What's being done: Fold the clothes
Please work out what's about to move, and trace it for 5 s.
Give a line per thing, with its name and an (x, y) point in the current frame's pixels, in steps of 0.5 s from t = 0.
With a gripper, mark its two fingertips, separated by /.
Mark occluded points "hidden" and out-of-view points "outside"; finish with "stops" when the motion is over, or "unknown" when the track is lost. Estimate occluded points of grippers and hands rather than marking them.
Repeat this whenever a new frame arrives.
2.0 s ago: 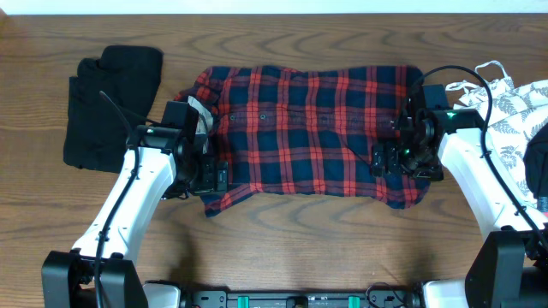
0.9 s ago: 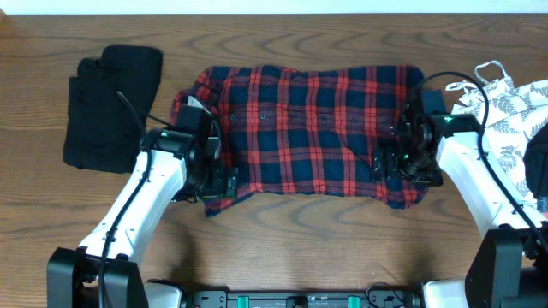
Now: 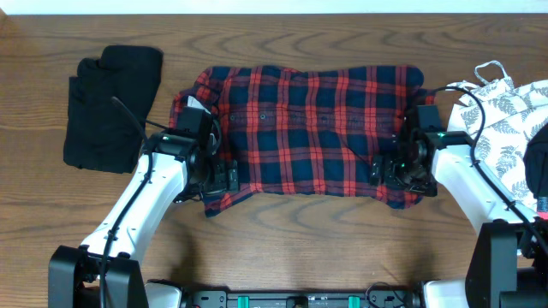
robot's left gripper: (199, 190)/(238, 186) (197, 193)/(234, 179) (201, 187)/(232, 167) (201, 195)/(231, 176) (204, 188)/(230, 171) (211, 184)/(230, 171) (220, 183)/(221, 183) (220, 177)/(221, 177) (199, 204)/(221, 192) (200, 197)/(221, 187) (218, 193)/(221, 192)
robot's right gripper: (372, 181)/(410, 189) (389, 177)/(424, 195) (401, 171)/(430, 196) (402, 182)/(427, 208) (401, 181)/(426, 207) (399, 181)/(423, 206) (400, 200)/(400, 200) (403, 197)/(403, 197) (402, 197)/(407, 202) (402, 201)/(407, 206) (404, 203)/(406, 205)

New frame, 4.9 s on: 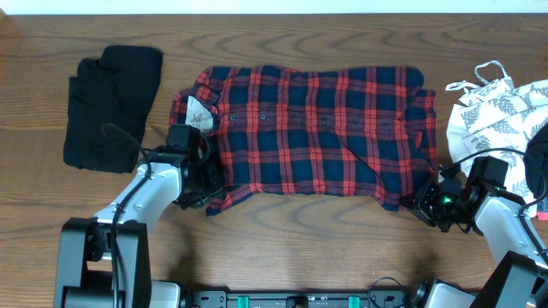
red and navy plaid shirt: (307, 133) (308, 132) (310, 128) (312, 121) (316, 114) (317, 112) (317, 112) (316, 113) (315, 113) stops
robot's left gripper: (214, 194)/(222, 190) (222, 196)/(222, 195) (222, 167)/(223, 166) (208, 148)/(208, 148) (202, 125)/(202, 124) (202, 113)/(203, 112) (207, 106)/(208, 106) (198, 107)/(201, 106) (183, 113)/(200, 106) (172, 98)/(197, 91) (225, 136)/(234, 135)
robot's right gripper: (403, 202)/(407, 206) (404, 199)/(404, 199) (400, 173)/(400, 173) (413, 152)/(413, 152) (424, 139)/(424, 139) (429, 123)/(429, 123) (436, 116)/(436, 116) (424, 122)/(428, 124) (424, 123)/(434, 128) (409, 110)/(418, 113) (384, 117)/(389, 118)

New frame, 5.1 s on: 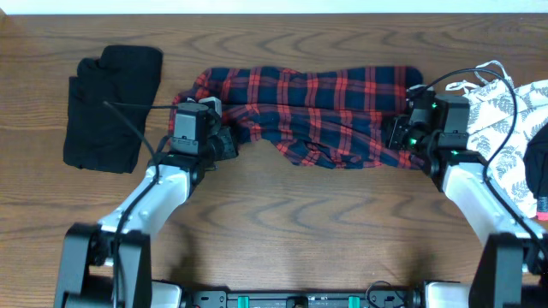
red and navy plaid shirt: (311, 114) (311, 114) (312, 114) (318, 114) (324, 117) (325, 119) (325, 119) (325, 119) (322, 119) stops
robot's left gripper: (229, 135)/(238, 134) (229, 118)/(239, 117) (218, 117)/(228, 115) (191, 122)/(201, 119) (190, 111)/(203, 107) (204, 126)/(217, 124) (220, 105)/(232, 104) (226, 103)/(237, 102) (224, 102)/(236, 101) (248, 132)/(264, 133) (299, 153)/(317, 160)
robot's right gripper: (384, 120)/(389, 121) (383, 143)/(387, 144) (388, 145)/(392, 147) (401, 144)/(407, 147) (405, 145)/(418, 151) (406, 147)/(419, 153) (406, 149)/(419, 154) (406, 149)/(419, 154) (405, 148)/(419, 154) (404, 149)/(419, 155) (397, 148)/(421, 157)

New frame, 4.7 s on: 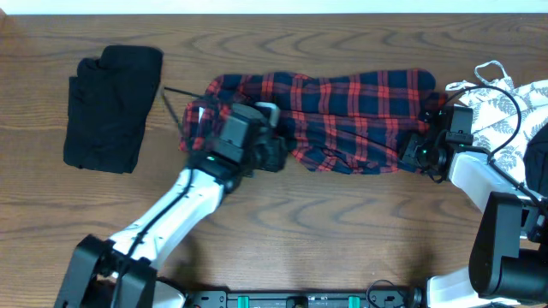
robot's left gripper: (274, 143)/(292, 147) (305, 157)/(323, 165) (316, 161)/(333, 169) (316, 162)/(334, 169) (320, 157)/(337, 164) (312, 157)/(344, 163) (310, 163)/(338, 154) (323, 161)/(323, 160) (320, 165)/(321, 165) (320, 169)/(321, 169) (316, 174)/(317, 174)
robot's right gripper: (401, 149)/(420, 157) (396, 147)/(422, 157) (411, 131)/(442, 141) (407, 138)/(438, 148) (407, 139)/(438, 148) (404, 139)/(434, 148) (404, 139)/(434, 148) (404, 138)/(434, 147) (401, 138)/(430, 146) (382, 144)/(408, 150) (382, 134)/(407, 141)

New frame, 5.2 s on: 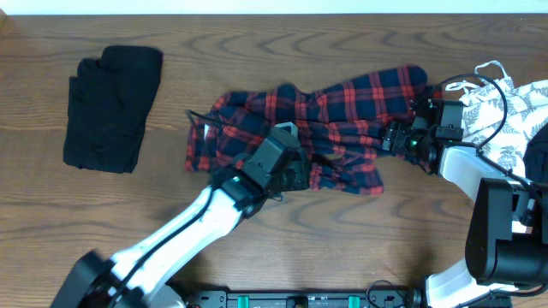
red and navy plaid shirt: (315, 132) (323, 132) (329, 129) (328, 129) (319, 135) (314, 140) (310, 145) stops
robot's left gripper: (310, 171)/(311, 170) (271, 157)/(272, 157) (242, 146)/(242, 146) (222, 144)/(222, 143) (201, 131)/(202, 130) (194, 116)/(195, 116) (204, 138)/(204, 138) (227, 170)/(228, 170) (236, 193)/(252, 189) (237, 194)/(254, 192) (239, 192)/(260, 194)

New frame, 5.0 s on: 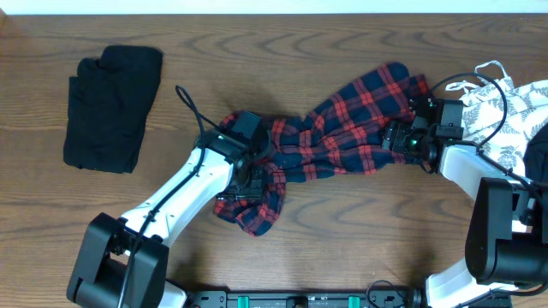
robot's left gripper: (239, 192)/(260, 193) (231, 181)/(252, 183) (245, 187)/(251, 188) (253, 146)/(254, 146) (245, 114)/(246, 114) (239, 112)/(240, 112) stops
robot's right gripper: (381, 135)/(407, 142) (381, 135)/(407, 141) (383, 135)/(406, 141) (385, 141)/(399, 145) (413, 129)/(413, 129) (399, 136)/(424, 141) (393, 149)/(417, 154) (398, 139)/(425, 143) (396, 133)/(424, 138) (396, 134)/(406, 135) (388, 132)/(409, 135)

